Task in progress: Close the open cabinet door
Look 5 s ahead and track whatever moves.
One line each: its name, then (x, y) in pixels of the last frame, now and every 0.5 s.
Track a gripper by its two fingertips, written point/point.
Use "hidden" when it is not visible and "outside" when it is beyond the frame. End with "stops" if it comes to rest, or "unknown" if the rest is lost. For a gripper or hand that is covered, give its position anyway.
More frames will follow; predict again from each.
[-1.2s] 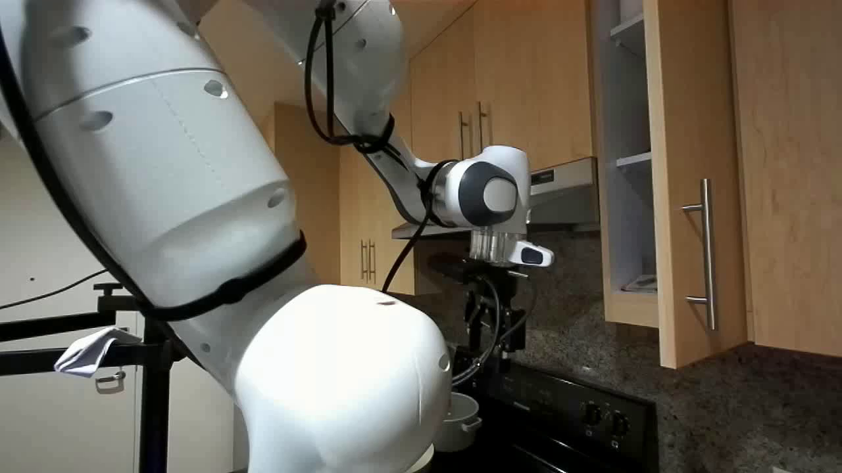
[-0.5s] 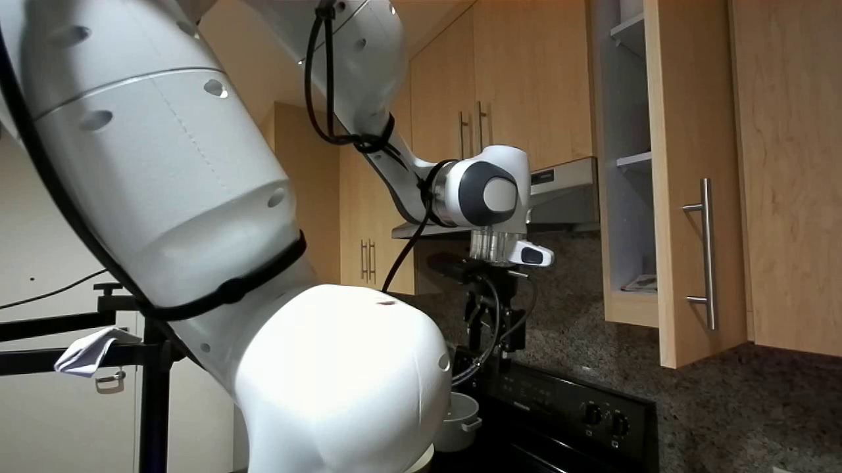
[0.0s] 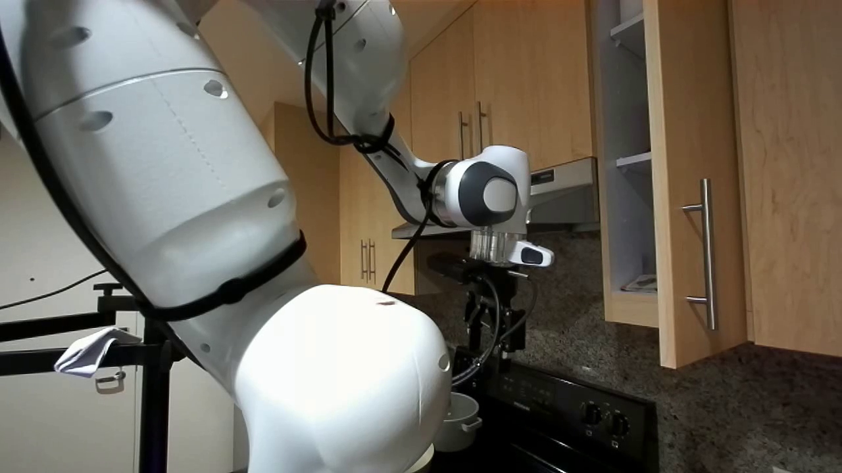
wooden cabinet door with metal handle: (696, 177) (696, 177) (696, 177) (696, 177) (696, 177) (696, 177) (696, 177) (696, 177) (690, 177) (676, 175) (666, 172)
gripper: (502, 372)/(476, 351) (507, 369)/(478, 349) (522, 343)/(489, 328) (558, 269)/(522, 258) (572, 253)/(536, 242) (606, 226)/(567, 215) (662, 183)/(620, 175) (706, 161)/(663, 151) (742, 148)/(695, 136) (706, 158)/(667, 140) (659, 167)/(628, 147)

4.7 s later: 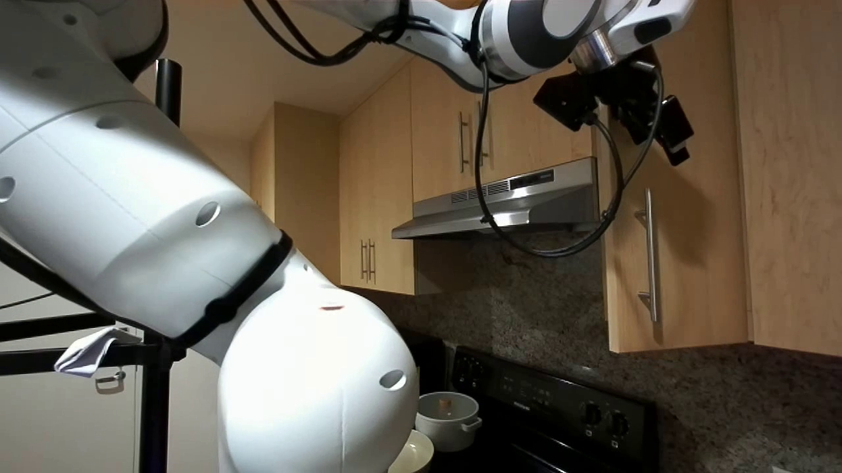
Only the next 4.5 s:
gripper: (679, 161)/(645, 142) (653, 169)/(622, 150) (646, 166)/(616, 148) (634, 164)/(610, 145) (632, 171)/(608, 154) (624, 178)/(600, 162) (621, 185)/(600, 169) (606, 249)/(583, 234) (605, 293)/(569, 283) (627, 245)/(568, 256)

